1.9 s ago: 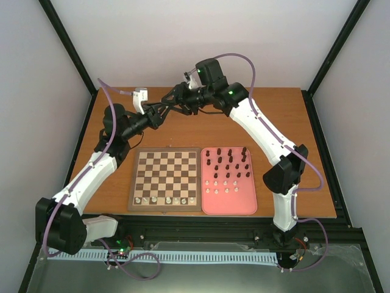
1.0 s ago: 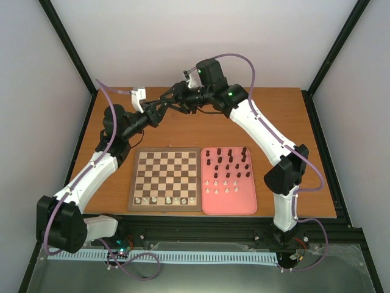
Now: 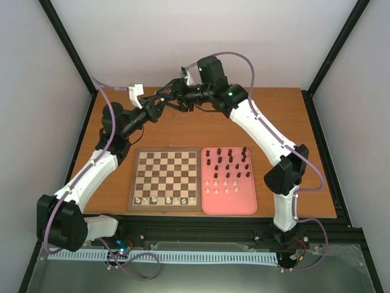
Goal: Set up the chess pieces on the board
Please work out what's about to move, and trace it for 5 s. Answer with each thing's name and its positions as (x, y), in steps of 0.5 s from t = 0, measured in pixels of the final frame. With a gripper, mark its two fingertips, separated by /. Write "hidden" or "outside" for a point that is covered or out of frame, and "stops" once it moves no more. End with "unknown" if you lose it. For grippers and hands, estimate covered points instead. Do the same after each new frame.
white chess queen: (160, 98) (159, 107) (156, 125) (149, 158) hidden hidden hidden hidden hidden hidden hidden
robot's left gripper: (166, 94)/(169, 95) (169, 99)/(172, 100) (161, 125)/(164, 126) (154, 159)/(157, 160) (140, 164)/(144, 163) (144, 170)/(148, 169) (158, 173)/(162, 173) (155, 177)/(159, 176) (161, 186)/(166, 186) (157, 187)/(161, 187) (153, 186)/(157, 185)
robot's right gripper: (155, 97)/(162, 105) (158, 98)/(172, 112) (179, 109)/(198, 116) (188, 128)/(211, 129) (193, 144)/(215, 139) (197, 148)/(219, 142) (199, 152)/(220, 145) (201, 156)/(223, 150) (203, 160)/(224, 154) stops

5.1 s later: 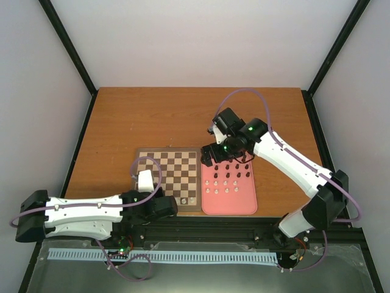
robot's left gripper: (152, 185)/(156, 184) (161, 173)/(166, 173) (177, 169)/(181, 170) (193, 190)/(195, 192) (188, 191)/(192, 193) (193, 190)/(197, 192) (190, 186)/(193, 188) (189, 187)/(192, 189) (188, 188)/(191, 190) (183, 184)/(190, 189) (160, 174)/(181, 183)
robot's right gripper: (202, 162)/(224, 156) (199, 157)/(220, 151) (195, 150)/(213, 144) (196, 161)/(207, 152) (203, 174)/(212, 169) (199, 185)/(208, 182) (189, 180)/(197, 178) (183, 183)/(190, 181) (183, 184)/(184, 183) (184, 183)/(185, 183) (189, 180)/(189, 179)

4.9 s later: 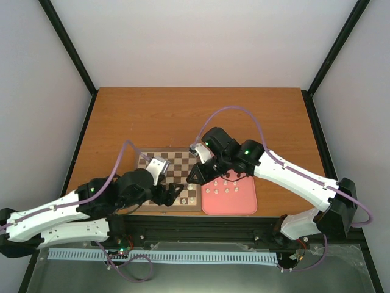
robot's left gripper: (164, 175)/(185, 186) (121, 165)/(148, 162) (105, 167)/(132, 162) (98, 166)/(125, 160) (97, 168)/(124, 162) (98, 168)/(125, 163) stops
robot's right gripper: (188, 181)/(189, 181) (185, 183)/(185, 183) (164, 184)/(165, 184) (153, 190)/(154, 189) (154, 195)/(155, 194) (156, 196)/(156, 196) (155, 197)/(155, 197) (156, 198)/(157, 197) (157, 198)/(158, 197) (157, 200)/(161, 197) (158, 201)/(163, 198)

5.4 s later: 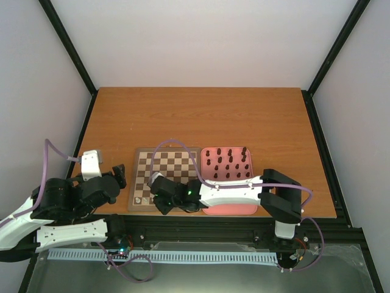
robot's right gripper: (156, 201)/(161, 196) (158, 189)/(162, 186) (182, 185)/(182, 185) (181, 193)/(181, 193) (178, 196)/(178, 196) (175, 197)/(175, 197) (173, 197)/(173, 197) (171, 197)/(171, 197) (172, 189)/(172, 188) (161, 191)/(162, 191) (158, 196)/(159, 195)

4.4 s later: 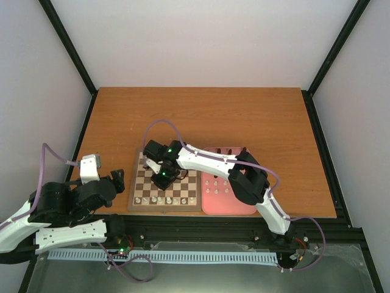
robot's left gripper: (100, 175)/(125, 170) (99, 175)/(125, 170) (99, 175)/(125, 170) (98, 176)/(124, 171) (98, 176)/(124, 171) (99, 174)/(126, 170) (113, 168)/(140, 167) (117, 164)/(145, 166) (123, 163)/(151, 165) (119, 164)/(146, 165) (120, 164)/(147, 165)
robot's right gripper: (161, 189)/(161, 188) (159, 196)/(159, 195) (157, 195)/(158, 195) (156, 199)/(156, 198) (156, 198)/(157, 197) (157, 185)/(162, 181) (172, 167)/(192, 155) (222, 181)/(240, 176) (232, 187)/(241, 186) (233, 190)/(241, 189) (234, 190)/(239, 189)

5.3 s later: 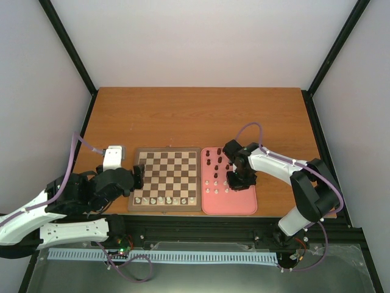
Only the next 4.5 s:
white chess pawn: (236, 190) hidden hidden hidden hidden (193, 194) stops
robot's left gripper: (120, 165)/(147, 165) (120, 166)/(147, 167) (120, 167)/(146, 168) (112, 168)/(139, 168) (110, 169)/(137, 168) (110, 169)/(137, 168) (110, 169)/(137, 169) (111, 169)/(137, 169) (115, 168)/(142, 169) (117, 168)/(144, 169)
robot's right gripper: (236, 190)/(238, 190) (236, 181)/(237, 181) (198, 184)/(199, 184) (191, 188)/(192, 187) (191, 191)/(192, 191) (193, 193)/(194, 193) (192, 194)/(195, 193) (189, 189)/(197, 186) (223, 190)/(231, 188) (230, 185)/(238, 184)

